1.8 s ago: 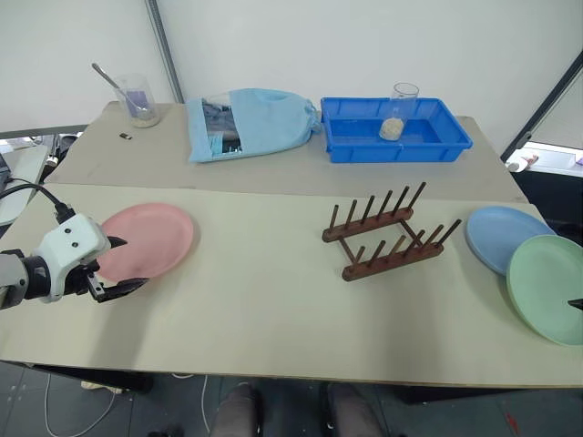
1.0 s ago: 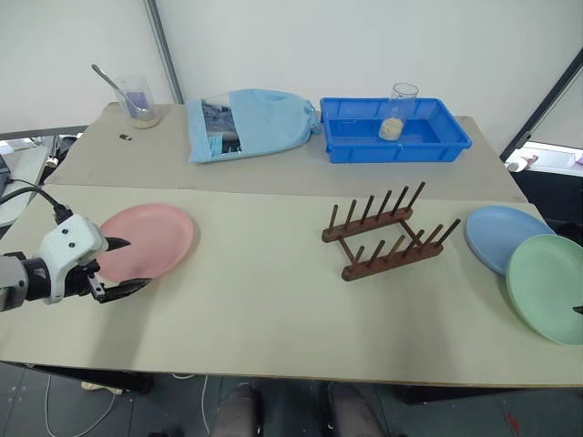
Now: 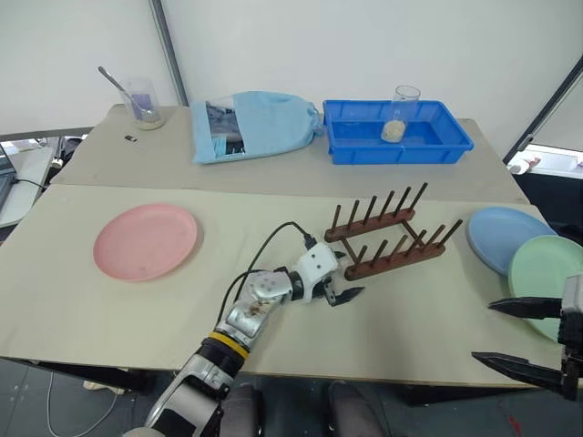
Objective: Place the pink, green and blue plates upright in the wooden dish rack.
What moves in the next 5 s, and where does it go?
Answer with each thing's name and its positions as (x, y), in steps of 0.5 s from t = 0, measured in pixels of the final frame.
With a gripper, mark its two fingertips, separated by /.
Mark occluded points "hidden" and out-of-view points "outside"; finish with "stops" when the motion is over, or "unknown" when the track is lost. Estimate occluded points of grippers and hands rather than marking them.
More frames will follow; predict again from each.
wooden dish rack: (386, 238) (387, 244) (388, 251) (385, 255) (385, 247) (385, 239) (385, 232) (386, 230) stops
left gripper: (346, 255)/(365, 288) (344, 258)/(357, 292) (341, 262)/(349, 297) (325, 264)/(329, 302) (327, 258)/(331, 286) (330, 252)/(334, 269) (332, 247)/(336, 256) (332, 245)/(337, 254) (276, 239)/(291, 255) (128, 237)/(138, 248) (117, 253)/(125, 263)
right gripper: (487, 307)/(471, 353) (472, 318)/(455, 365) (456, 328)/(440, 376) (442, 331)/(424, 379) (427, 306)/(412, 339) (411, 281)/(399, 300) (399, 260)/(390, 269) (402, 257)/(394, 264) (387, 263)/(381, 274) (344, 245)/(339, 284) (327, 230)/(323, 278)

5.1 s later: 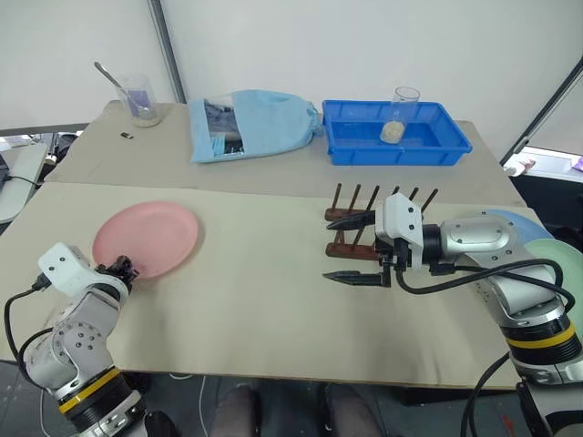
pink plate: (146, 240) (217, 200) (267, 167) (321, 126) (375, 84) (438, 100) (478, 127) (493, 152) (487, 152) (473, 170) (456, 180)
left gripper: (125, 259)/(133, 269) (181, 211)/(190, 221) (210, 192)/(221, 207) (230, 185)/(247, 210) (250, 178)/(273, 214) (280, 196)/(294, 241) (295, 203)/(302, 253) (306, 209)/(308, 261) (311, 209)/(313, 262) (314, 206)/(316, 259) (317, 204)/(322, 256)
right gripper: (325, 227)/(322, 275) (281, 214)/(278, 260) (287, 187)/(284, 224) (332, 151)/(327, 172) (377, 115)/(370, 121) (440, 122)/(434, 125) (483, 137)/(478, 140) (503, 155)/(498, 158) (501, 154)/(495, 157) (485, 169)/(479, 171) (466, 171)/(459, 173)

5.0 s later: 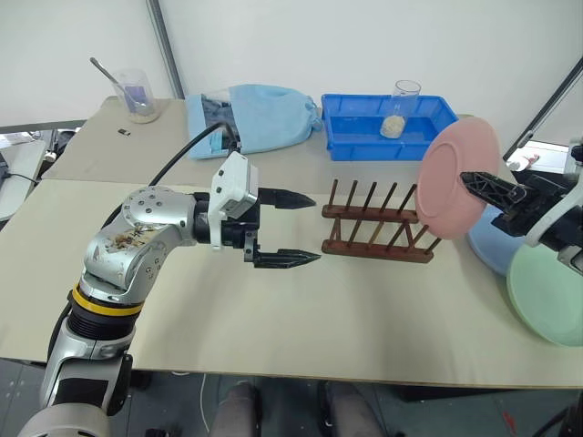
pink plate: (457, 178) (446, 201) (449, 202) (444, 199) (444, 199) (444, 199) (444, 199) (444, 199) (444, 199) (447, 199) (450, 200)
green plate: (559, 290) (559, 290) (559, 290) (560, 290) (552, 274) (486, 198) (420, 121) (409, 153) (404, 171) (398, 179) (393, 186)
left gripper: (317, 204)/(322, 256) (323, 206)/(327, 260) (348, 225)/(346, 282) (363, 235)/(357, 293) (354, 238)/(349, 295) (328, 230)/(328, 282) (303, 222)/(307, 269) (299, 221)/(304, 268) (301, 220)/(306, 267) (307, 223)/(313, 272) (317, 230)/(320, 280)
right gripper: (465, 172)/(459, 175) (492, 178)/(469, 179) (554, 271)/(512, 270) (512, 297)/(492, 303) (502, 277)/(483, 287) (460, 203)/(448, 209) (419, 129)/(412, 132) (417, 156)/(411, 158) (413, 167)/(408, 169) (442, 189)/(428, 197) (493, 226)/(467, 243)

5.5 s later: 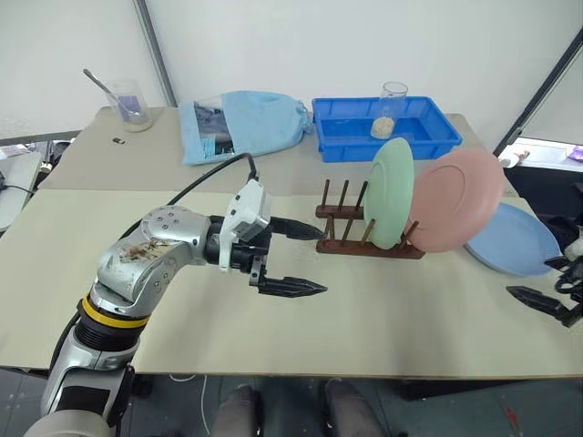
wooden dish rack: (375, 226) (381, 227) (383, 228) (371, 225) (386, 228) (384, 228) (383, 228) (391, 228) stops
pink plate: (454, 200) (462, 202) (465, 204) (448, 200) (468, 205) (467, 202) (468, 202) (476, 202) (481, 204) (478, 203) (468, 200)
green plate: (388, 193) (395, 194) (398, 196) (383, 194) (402, 197) (401, 195) (400, 194) (410, 195) (416, 196) (415, 196) (410, 195)
blue plate: (510, 239) (516, 242) (525, 246) (563, 53) (411, 77) (358, 143) (360, 166) (366, 174) (371, 190) (370, 193) (365, 192)
left gripper: (326, 237)/(328, 289) (329, 241)/(329, 295) (327, 237)/(330, 290) (283, 215)/(293, 261) (266, 206)/(278, 250) (269, 209)/(281, 254) (270, 199)/(282, 244) (268, 197)/(280, 241) (269, 198)/(280, 243) (277, 202)/(288, 247) (284, 204)/(295, 250)
right gripper: (544, 262)/(506, 288) (507, 260)/(488, 274) (497, 262)/(486, 276) (538, 95)/(530, 101) (415, 86)/(408, 90) (368, 139)/(361, 142) (368, 154)/(362, 157) (372, 158)/(365, 160) (418, 107)/(405, 111) (502, 120)/(482, 124) (519, 176)/(503, 182)

